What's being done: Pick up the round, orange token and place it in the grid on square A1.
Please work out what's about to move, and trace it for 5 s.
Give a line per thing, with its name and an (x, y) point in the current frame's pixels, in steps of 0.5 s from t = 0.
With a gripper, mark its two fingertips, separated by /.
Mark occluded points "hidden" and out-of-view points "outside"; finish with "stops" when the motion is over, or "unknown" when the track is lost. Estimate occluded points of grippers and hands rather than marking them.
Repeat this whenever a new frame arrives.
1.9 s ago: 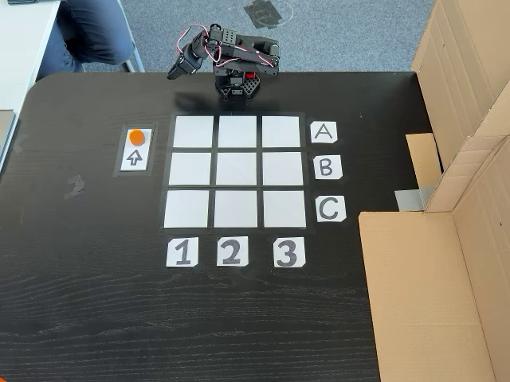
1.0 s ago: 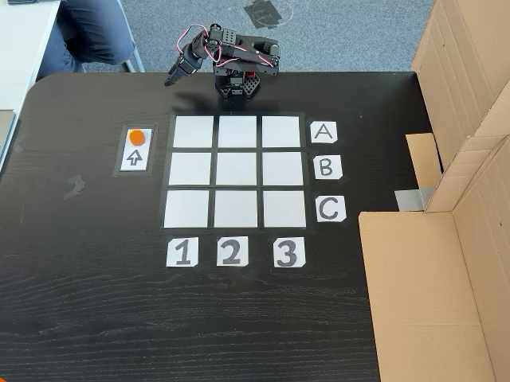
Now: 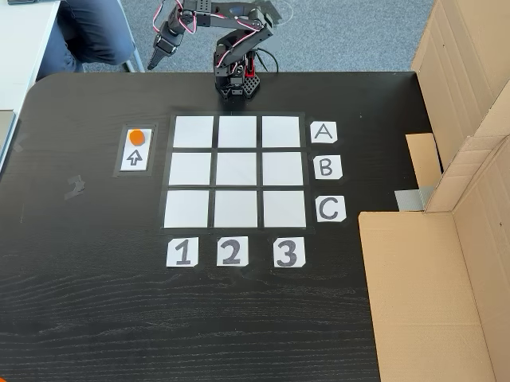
round orange token: (137, 138) (137, 138) (137, 138) (137, 138) (137, 138) (137, 138) (137, 138) (135, 136) (133, 135) (121, 120) (128, 100)
gripper: (153, 60)/(149, 69) (135, 75)/(132, 86) (132, 101)/(132, 115) (136, 118)/(137, 135) (138, 126)/(140, 144) (137, 131)/(138, 149) (136, 133)/(137, 151) (136, 134)/(136, 144) (135, 135)/(135, 143) (118, 119)/(119, 127) (129, 99)/(130, 106)

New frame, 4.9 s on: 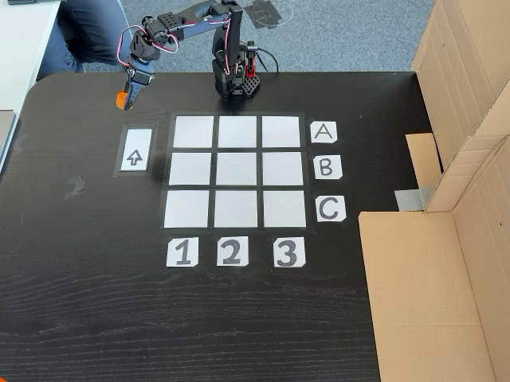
round orange token: (123, 100) (151, 98) (181, 111) (188, 119) (192, 126) stops
gripper: (124, 102)/(125, 108) (153, 100)/(156, 106) (180, 111)/(184, 118) (191, 119)/(196, 125) (190, 126)/(195, 132) (190, 127)/(195, 134) (190, 127)/(197, 138) (186, 126)/(195, 141) (166, 121)/(175, 138) (147, 99)/(154, 115) (130, 46)/(132, 62)

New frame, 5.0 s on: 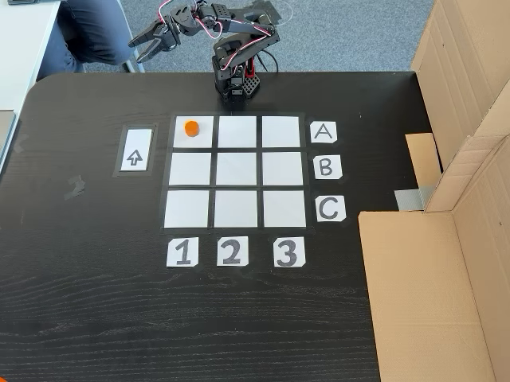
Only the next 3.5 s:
gripper: (130, 46)/(132, 62) (141, 22)/(134, 36) (148, 46)/(142, 54) (157, 60)/(157, 60) (166, 69)/(166, 69) stops

